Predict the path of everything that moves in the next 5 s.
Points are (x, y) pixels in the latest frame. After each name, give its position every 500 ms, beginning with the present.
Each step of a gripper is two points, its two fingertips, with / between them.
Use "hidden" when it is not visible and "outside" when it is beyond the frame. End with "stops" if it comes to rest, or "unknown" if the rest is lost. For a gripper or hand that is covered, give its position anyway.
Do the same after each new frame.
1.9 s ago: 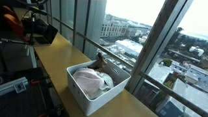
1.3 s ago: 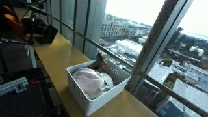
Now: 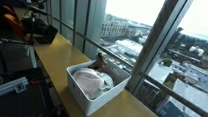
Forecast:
light pink garment: (88, 81) (88, 81) (88, 81) (88, 81) (88, 81) (88, 81) (87, 81) (86, 81) (89, 72) (90, 48) (80, 21)
pale grey cloth: (103, 85) (103, 85) (103, 85) (103, 85) (103, 85) (103, 85) (101, 85) (100, 86) (100, 81) (103, 57) (96, 23)
dark navy garment: hidden hidden hidden hidden hidden hidden hidden hidden (101, 81) (91, 68) (79, 36)
purple checked garment: hidden hidden hidden hidden hidden hidden hidden hidden (94, 93) (94, 89) (95, 88)
gripper: (42, 9)/(35, 3) (43, 9)/(36, 3) (69, 12)/(63, 8) (89, 28)/(83, 26) (88, 50)/(84, 46) (91, 72)/(88, 65) (85, 82)/(84, 74) (79, 87)/(80, 82) (90, 70)/(90, 67) (98, 36)/(98, 34) (86, 1)/outside

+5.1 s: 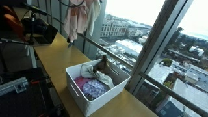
light pink garment: (76, 14) (66, 5) (65, 21) (68, 46) (66, 58) (65, 65) stops
pale grey cloth: (93, 14) (81, 6) (78, 23) (80, 48) (81, 57) (81, 62) (81, 62) (81, 62) hidden hidden hidden
dark navy garment: (75, 26) (61, 21) (58, 36) (65, 53) (65, 55) stops
gripper: outside outside (73, 8)/(71, 7) (71, 33)/(70, 32) (71, 40)/(70, 38) (84, 32)/(82, 28) (94, 50)/(91, 46) (102, 69)/(100, 63) (97, 80)/(96, 73) (91, 85)/(91, 79) (90, 82)/(90, 81)

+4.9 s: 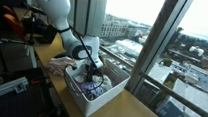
off-white cloth: (95, 81) (100, 70) (106, 44) (107, 12) hidden hidden hidden (79, 11) (76, 26) (74, 36) (72, 46)
magenta garment: (81, 85) (85, 78) (93, 53) (94, 21) hidden hidden hidden (68, 15) (66, 33) (63, 43) (60, 54)
purple checked garment: (93, 90) (97, 82) (97, 67) (96, 36) (87, 17) (79, 8) (74, 16) (72, 29) (71, 43) (67, 50) (63, 57)
brown plush toy: (99, 66) (102, 59) (107, 35) hidden hidden hidden hidden hidden hidden hidden hidden
red plush radish with green leaves: (90, 97) (90, 96) (90, 91) (95, 73) (83, 49) (74, 36) (74, 46) (74, 52) hidden hidden hidden
gripper: (90, 83)/(90, 81) (96, 65)/(96, 64) (103, 37)/(103, 37) (103, 2)/(103, 2) outside outside outside (78, 1)/(78, 1) (68, 22)/(68, 21) (63, 37)/(63, 37) (70, 39)/(70, 39)

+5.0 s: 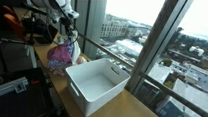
off-white cloth: (72, 46) (72, 49) (73, 53) stops
magenta garment: (60, 54) (60, 57) (60, 59) stops
gripper: (70, 39)/(70, 39) (72, 46)/(72, 45) (70, 50)/(70, 49) (71, 42)/(67, 39) (67, 29)/(61, 26) (73, 39)/(67, 36) (76, 42)/(70, 38) (80, 43)/(74, 40) (81, 46)/(75, 43) (82, 50)/(78, 47) (81, 42)/(80, 41)

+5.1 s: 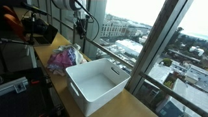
off-white cloth: (72, 53) (72, 53) (72, 53) (72, 53) (72, 53) (72, 53) (73, 49) (84, 37) (95, 37) (102, 50) (97, 66)
gripper: (82, 39)/(82, 39) (78, 39)/(76, 38) (77, 48)/(72, 45) (78, 50)/(74, 47) (77, 50)/(76, 50) (75, 50)/(75, 50) (78, 41)/(78, 41) (85, 27)/(84, 27) (103, 8)/(103, 8) (103, 35)/(102, 35) (88, 52)/(86, 49)

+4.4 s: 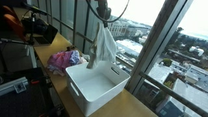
off-white cloth: (103, 47) (98, 63) (94, 78) (90, 88) stops
magenta garment: (60, 60) (60, 60) (60, 60) (60, 61) (60, 63) (59, 66) (60, 65) (67, 59) (78, 46) (90, 33) (111, 20)
purple checked garment: (67, 60) (67, 60) (67, 60) (67, 61) (66, 61) (66, 62) (67, 62) (71, 61) (78, 54) (85, 43) (101, 36)
brown plush toy: (72, 51) (72, 51) (72, 51) (72, 51) hidden hidden hidden hidden hidden (74, 55) (81, 56)
gripper: (106, 27)/(106, 27) (91, 53)/(89, 50) (76, 38)/(72, 34) (72, 40)/(67, 36) (69, 52)/(64, 48) (66, 65)/(61, 61) (65, 64)/(64, 62) (72, 57)/(72, 56) (84, 40)/(83, 39) (97, 28)/(96, 27) (127, 9)/(125, 8)

